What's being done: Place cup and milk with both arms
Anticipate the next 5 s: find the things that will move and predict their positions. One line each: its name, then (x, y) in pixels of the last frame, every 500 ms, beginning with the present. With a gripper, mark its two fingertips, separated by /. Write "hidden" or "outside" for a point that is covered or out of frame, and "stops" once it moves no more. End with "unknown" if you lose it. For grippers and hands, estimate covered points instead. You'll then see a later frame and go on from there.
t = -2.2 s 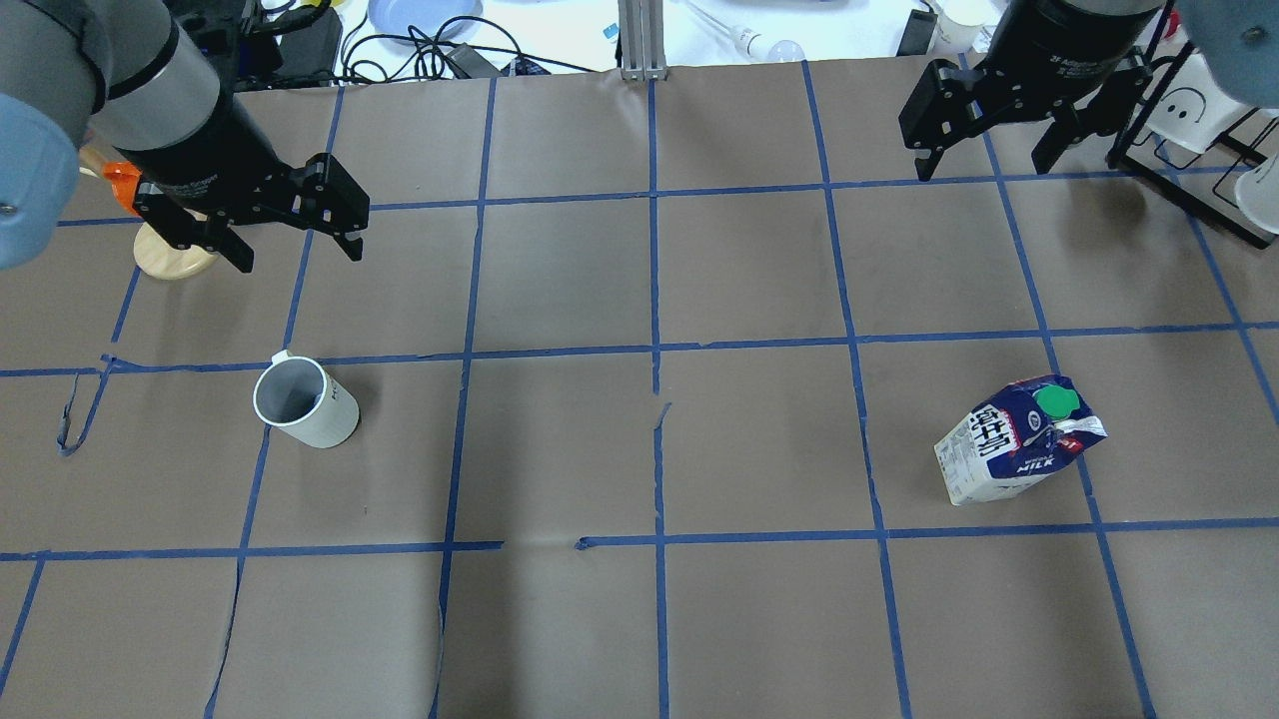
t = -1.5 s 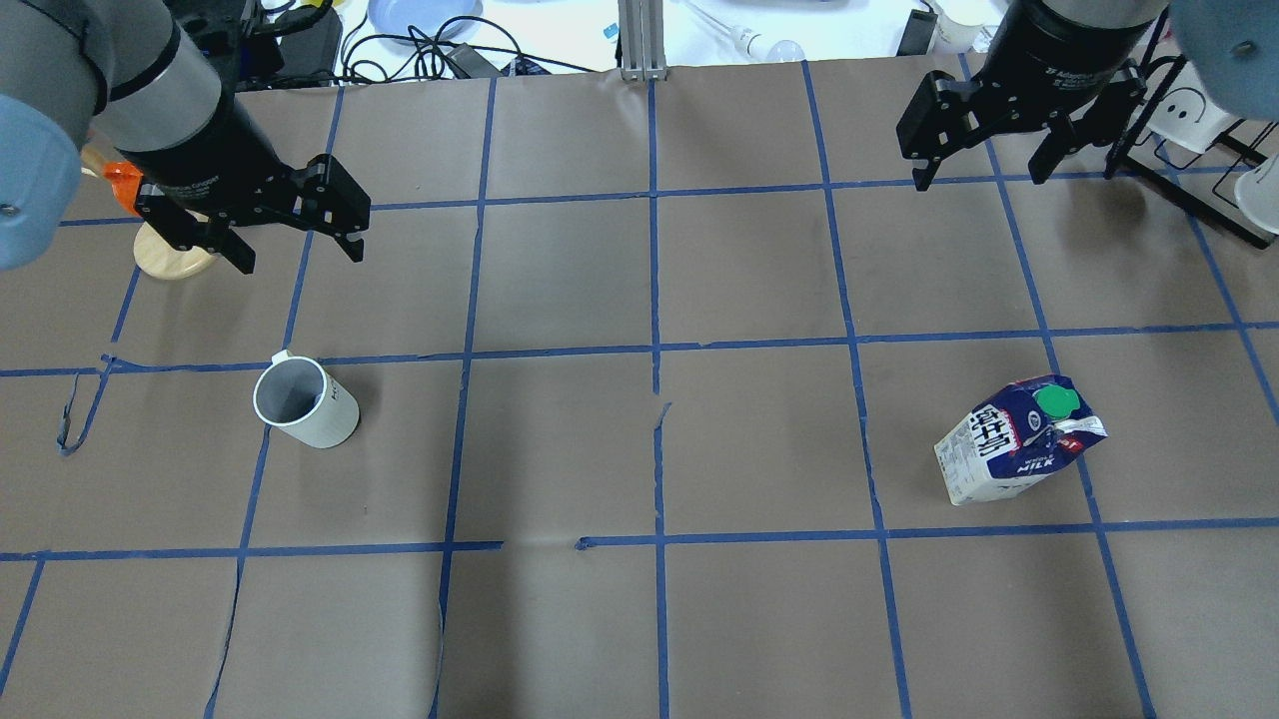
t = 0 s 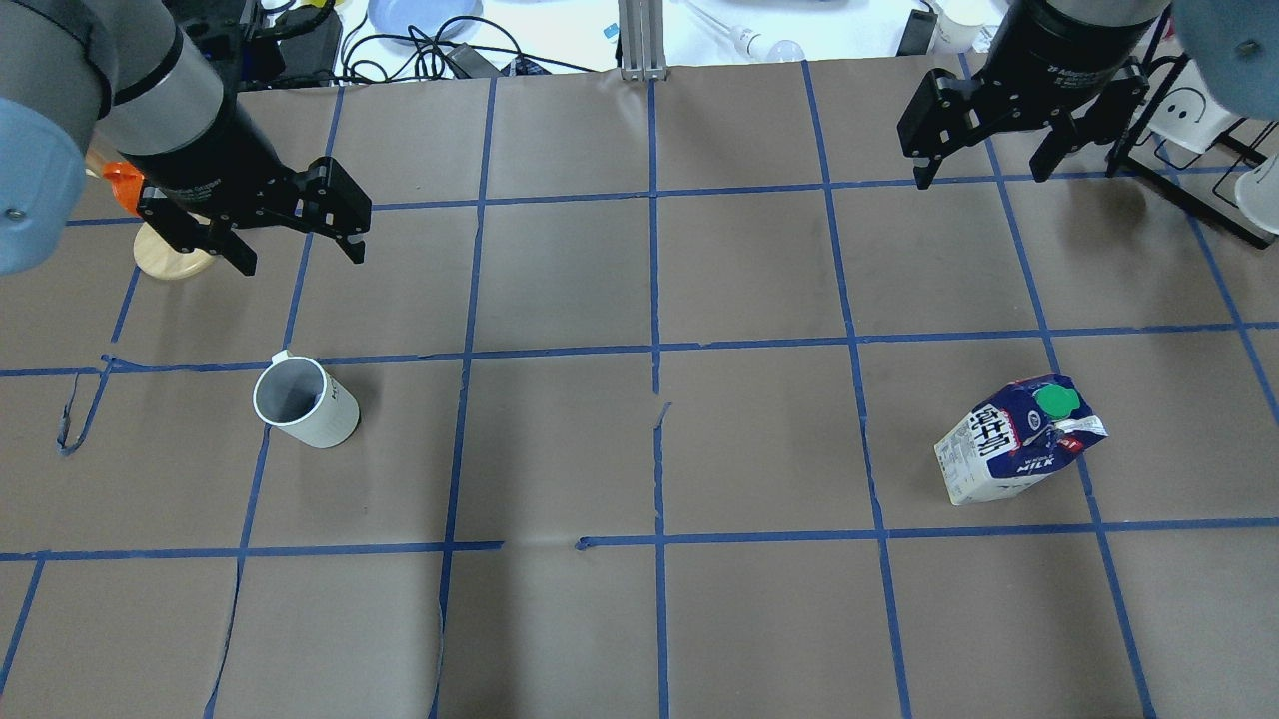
robot's left gripper: (257, 266)/(357, 254) (258, 266)/(357, 254) (256, 267)/(355, 255) (231, 271)/(329, 258) (162, 276)/(256, 264) (159, 346)/(245, 330) (198, 396)/(276, 379) (218, 409)/(293, 392) (243, 413)/(290, 402) (269, 405)/(272, 404) (264, 377)/(268, 375)

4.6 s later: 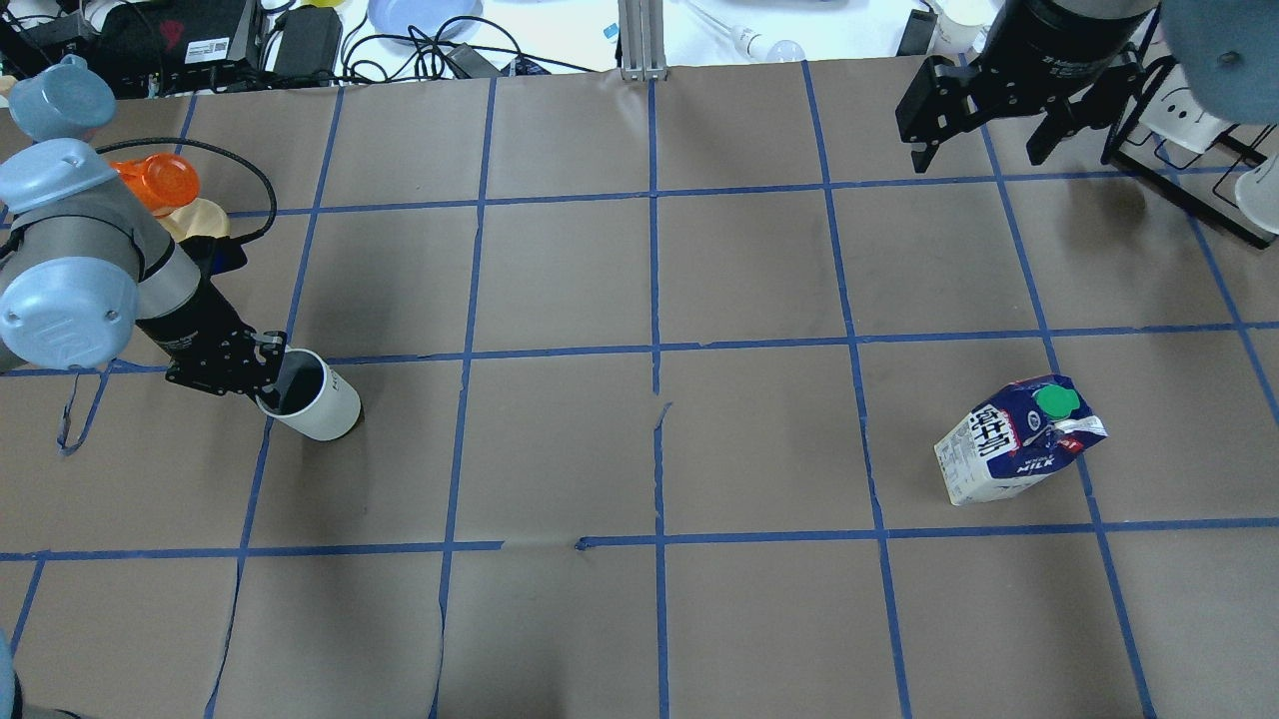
white mug: (310, 395) (306, 372) (372, 278) (469, 253) (566, 257) (622, 272) (633, 289) stops
robot's left gripper: (270, 401)/(273, 400) (263, 366)/(267, 365) (331, 295)/(335, 293) (445, 268)/(448, 266) (553, 266)/(556, 264) (611, 293)/(613, 290) (619, 309)/(622, 304) (596, 308)/(633, 260) (472, 249)/(540, 210) (316, 198)/(403, 174) (291, 209)/(381, 184)
robot's right gripper: (921, 162)/(1028, 155) (921, 164)/(1028, 157) (920, 164)/(1027, 158) (920, 165)/(1026, 159) (920, 165)/(1026, 159) (920, 165)/(1026, 159) (919, 165)/(1025, 159) (928, 171)/(1033, 162) (970, 253)/(1067, 233) (1011, 344)/(1104, 323) (995, 418)/(1081, 400)

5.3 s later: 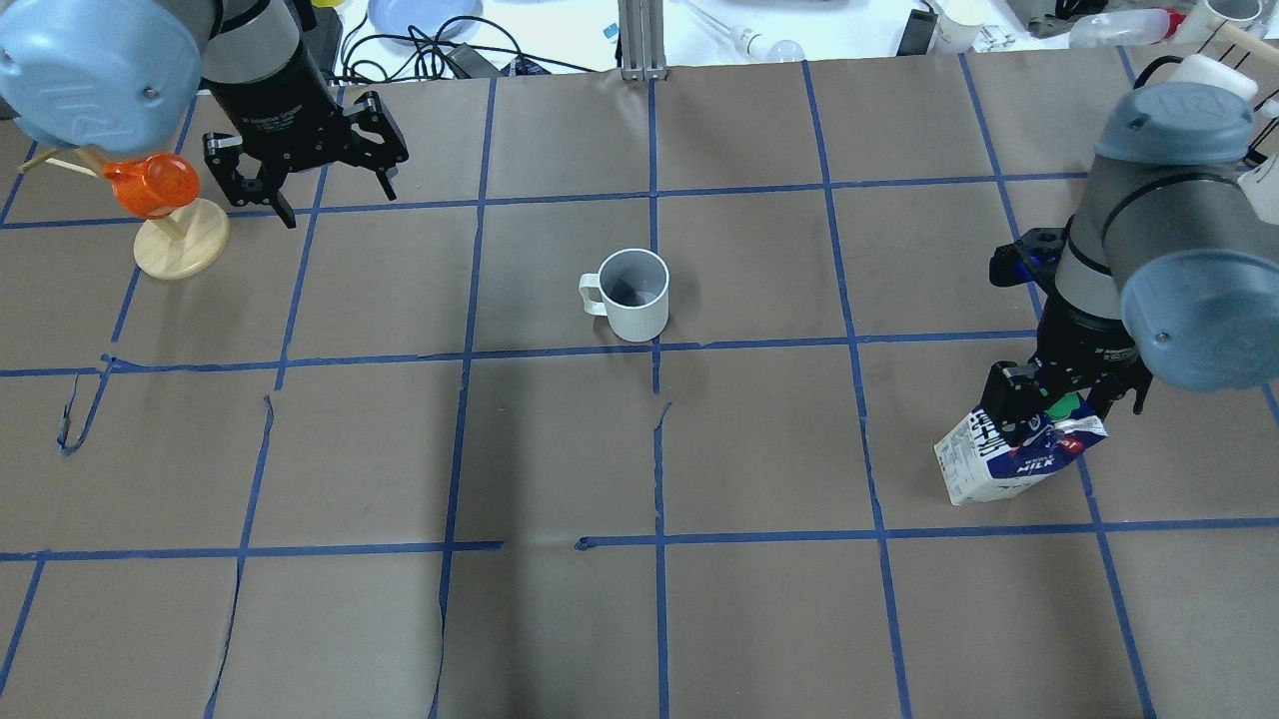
blue and white milk carton: (1015, 441) (1024, 445) (1028, 421) (966, 355) (846, 264) (775, 262) (716, 279) (706, 281) stops
robot's left gripper: (296, 223)/(387, 197) (281, 224)/(374, 197) (278, 222)/(373, 197) (286, 207)/(381, 194) (277, 199)/(374, 193) (276, 203)/(373, 198) (277, 206)/(373, 200) (277, 203)/(374, 197) (277, 194)/(374, 188) stops
robot's right gripper: (1013, 439)/(1093, 419) (1038, 440)/(1078, 430) (1040, 411)/(1074, 403) (988, 313)/(1021, 308) (850, 233)/(881, 230) (733, 249)/(764, 249) (697, 271)/(727, 272) (688, 271)/(739, 272) (691, 229)/(753, 230) (759, 178)/(853, 179) (831, 219)/(938, 211)

